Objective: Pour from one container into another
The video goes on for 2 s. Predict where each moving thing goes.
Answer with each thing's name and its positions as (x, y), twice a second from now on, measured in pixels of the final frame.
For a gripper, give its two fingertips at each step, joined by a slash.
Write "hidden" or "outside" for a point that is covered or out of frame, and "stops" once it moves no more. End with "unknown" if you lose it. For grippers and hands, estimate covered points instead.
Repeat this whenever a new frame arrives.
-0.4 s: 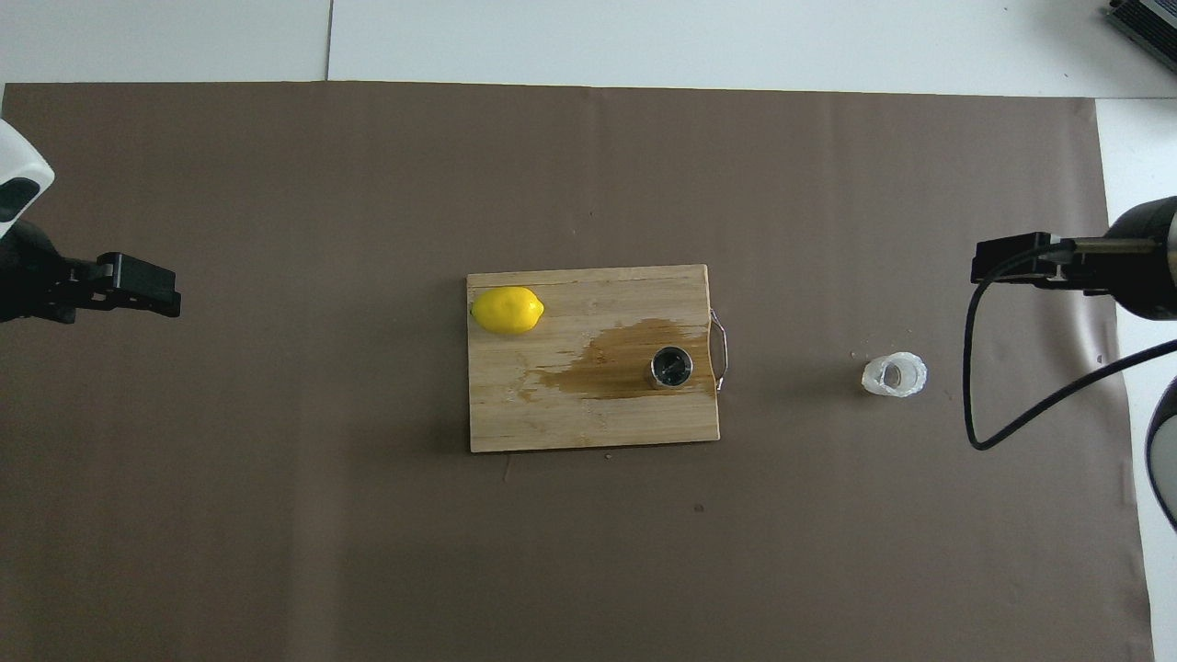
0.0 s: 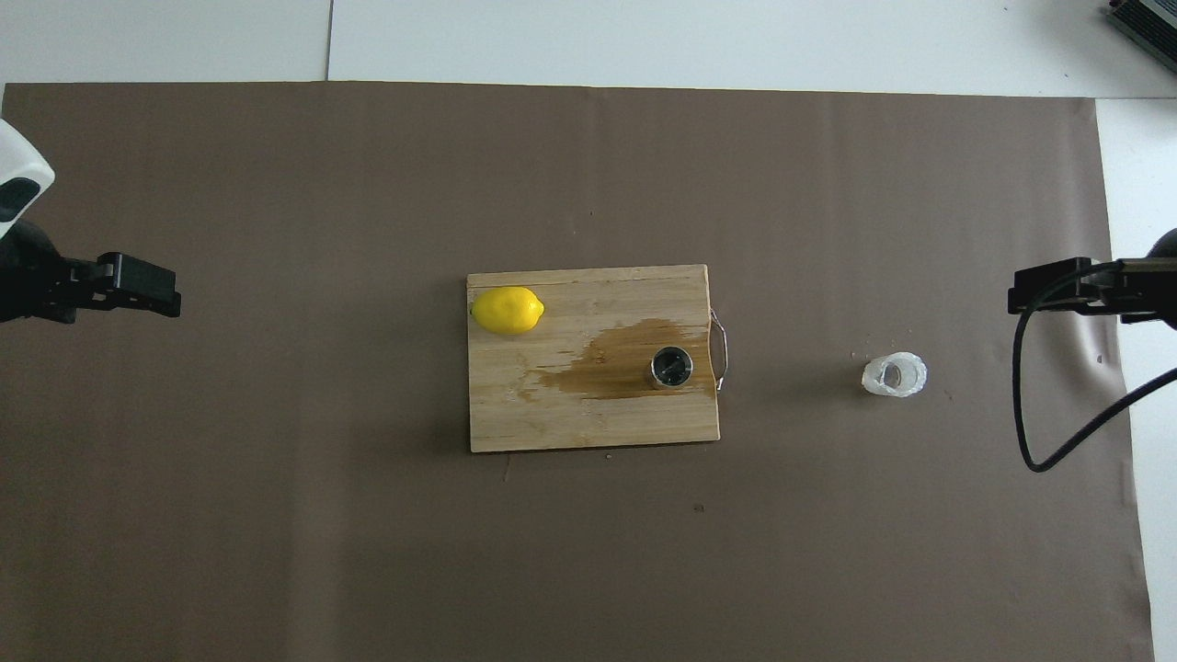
robot's right gripper: (1121, 308)/(1015, 300) (1147, 301)/(1041, 291) (1152, 307)/(1046, 299) (1136, 308)/(1030, 303) (1122, 303)/(1017, 300)

